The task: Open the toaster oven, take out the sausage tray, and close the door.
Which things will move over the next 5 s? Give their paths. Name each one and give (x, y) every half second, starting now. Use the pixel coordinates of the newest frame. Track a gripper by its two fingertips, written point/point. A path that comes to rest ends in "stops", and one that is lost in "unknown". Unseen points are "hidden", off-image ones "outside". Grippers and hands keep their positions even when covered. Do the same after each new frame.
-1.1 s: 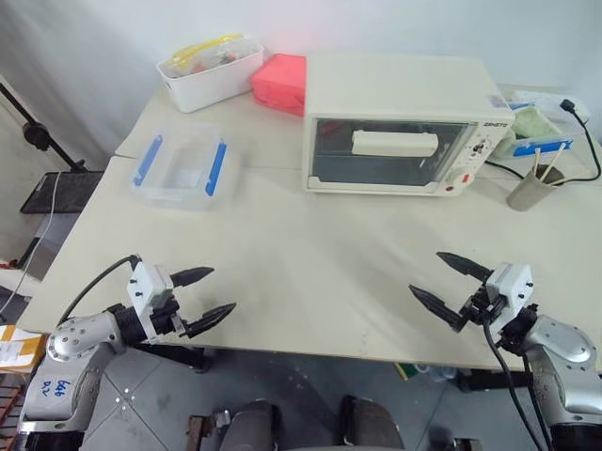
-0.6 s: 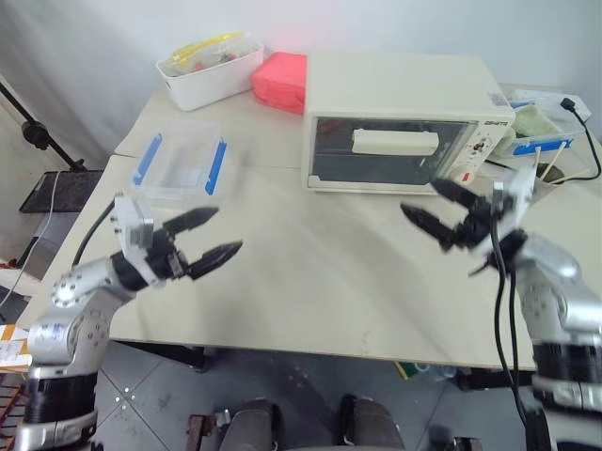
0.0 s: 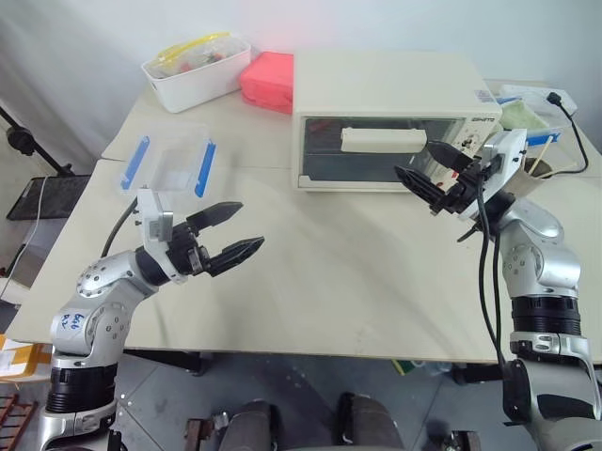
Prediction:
glass oven door with white handle: (376, 153) (379, 155) (377, 167) (379, 191) (382, 202) (375, 216) (370, 223) (365, 222) (359, 220) (351, 219) (347, 213)
metal baking tray: hidden hidden (367, 134) (370, 135) (378, 136) (378, 135) (377, 134) (370, 134) (361, 134) (352, 138) (350, 162)
shorter red sausage: hidden hidden (325, 122) (329, 122) (337, 122) (336, 122) (336, 121) (329, 121) (322, 122) (315, 127) (317, 154)
longer red sausage: hidden hidden hidden (397, 143) (405, 144) (405, 143) (405, 143) (396, 142) (386, 141) (378, 146) (382, 178)
left gripper: (244, 204)/(264, 238) (250, 209)/(271, 242) (257, 199)/(276, 226) (277, 171)/(284, 178) (316, 183)/(319, 187) (325, 206)/(327, 210) (304, 213)/(313, 225) (294, 189)/(314, 210) (294, 166)/(319, 193) (296, 135)/(323, 162) (289, 133)/(311, 155)
right gripper: (426, 143)/(394, 167) (426, 155)/(396, 177) (414, 174)/(386, 203) (415, 213)/(387, 253) (437, 245)/(408, 281) (452, 233)/(417, 268) (413, 157)/(374, 196) (387, 144)/(360, 174) (370, 145)/(358, 162) (357, 152)/(355, 159) (356, 185)/(355, 190)

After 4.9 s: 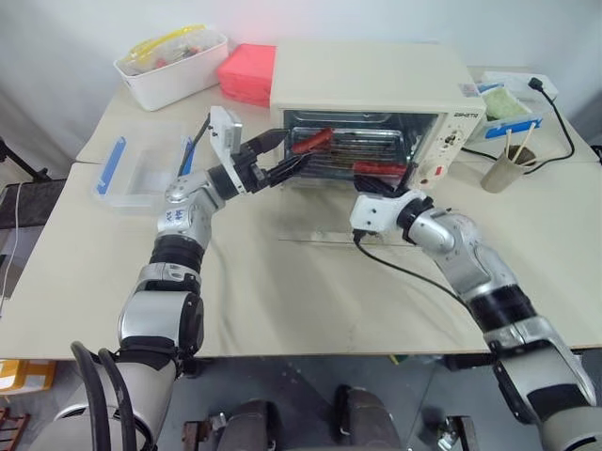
glass oven door with white handle: (345, 213) (353, 214) (360, 216) (360, 216) (362, 217) (362, 217) (362, 216) (365, 212) (387, 153) stops
metal baking tray: (349, 154) (354, 193) (349, 214) (327, 216) (306, 217) (287, 221) (235, 229) (204, 225) (222, 224) (302, 243) (352, 256)
shorter red sausage: (312, 141) (336, 205) (338, 231) (316, 235) (301, 237) (283, 239) (239, 241) (217, 234) (235, 234) (299, 256) (347, 269)
longer red sausage: (380, 168) (390, 217) (388, 237) (367, 234) (351, 230) (332, 227) (280, 218) (246, 203) (267, 204) (344, 245) (390, 277)
left gripper: (290, 131)/(312, 154) (286, 145)/(307, 160) (271, 184)/(268, 200) (288, 197)/(280, 205) (277, 211)/(273, 215) (253, 224)/(249, 228) (209, 239)/(207, 244) (188, 241)/(187, 246) (205, 238)/(203, 244) (271, 246)/(267, 252) (322, 249)/(316, 252)
right gripper: (355, 176)/(354, 181) (362, 220)/(362, 226) (359, 241)/(359, 246) (339, 242)/(341, 247) (346, 241)/(346, 253) (367, 240)/(361, 264) (424, 244)/(421, 250) (411, 240)/(409, 242) (449, 166)/(443, 170) (450, 254)/(432, 299) (485, 281)/(461, 324)

